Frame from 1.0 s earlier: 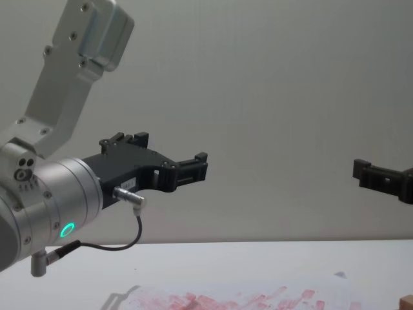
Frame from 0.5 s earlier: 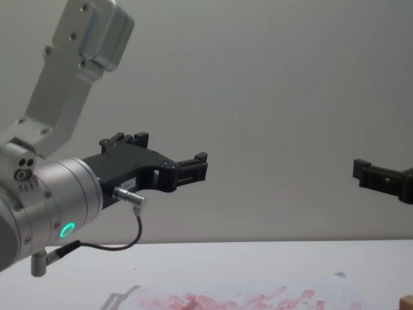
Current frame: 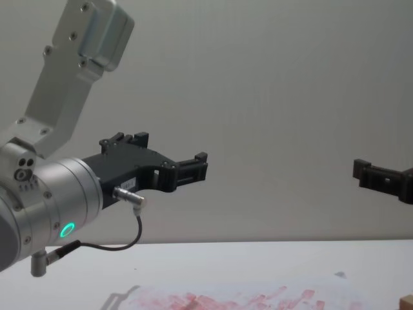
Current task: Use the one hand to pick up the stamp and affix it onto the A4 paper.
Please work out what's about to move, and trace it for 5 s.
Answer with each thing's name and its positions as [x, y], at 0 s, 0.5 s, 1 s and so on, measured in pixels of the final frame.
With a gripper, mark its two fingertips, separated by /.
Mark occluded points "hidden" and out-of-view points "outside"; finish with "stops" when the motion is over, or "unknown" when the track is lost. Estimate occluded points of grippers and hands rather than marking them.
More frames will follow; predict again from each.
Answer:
wooden stamp: [408, 305] [408, 305] [408, 305] [408, 305] [408, 305] [408, 305] [409, 305] [409, 304] [399, 289] [362, 262] [330, 255]
right gripper: [357, 168]/[412, 150] [365, 173]/[412, 156] outside outside outside outside [401, 309]/[412, 302] [407, 307]/[412, 301] [396, 287]/[405, 282] [353, 255]/[371, 248] [320, 249]/[338, 240]

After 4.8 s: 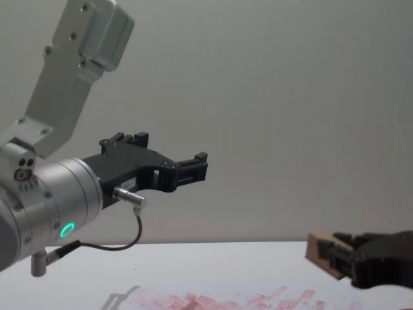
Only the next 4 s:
wooden stamp: [330, 255] hidden hidden [312, 309] [321, 274] [362, 263] [403, 265] [409, 281] [410, 296]
right gripper: [320, 249]/[338, 240] outside outside [312, 309]/[330, 309] [314, 270]/[331, 263] [354, 257]/[372, 250] [399, 260]/[412, 253] [410, 279]/[412, 272] [411, 296]/[412, 289]

